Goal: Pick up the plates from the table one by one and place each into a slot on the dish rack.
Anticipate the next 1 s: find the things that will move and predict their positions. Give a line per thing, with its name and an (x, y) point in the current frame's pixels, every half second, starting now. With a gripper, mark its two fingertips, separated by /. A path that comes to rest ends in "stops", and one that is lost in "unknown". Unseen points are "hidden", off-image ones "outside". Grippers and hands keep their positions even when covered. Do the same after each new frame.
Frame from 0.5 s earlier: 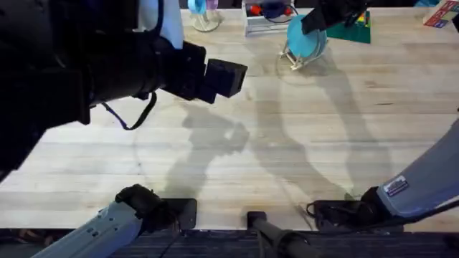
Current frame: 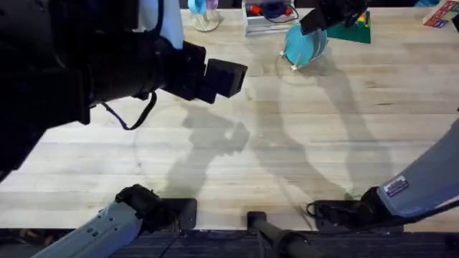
right gripper: (308, 32)/(316, 25) (309, 31)/(318, 24) (323, 23)/(332, 15)

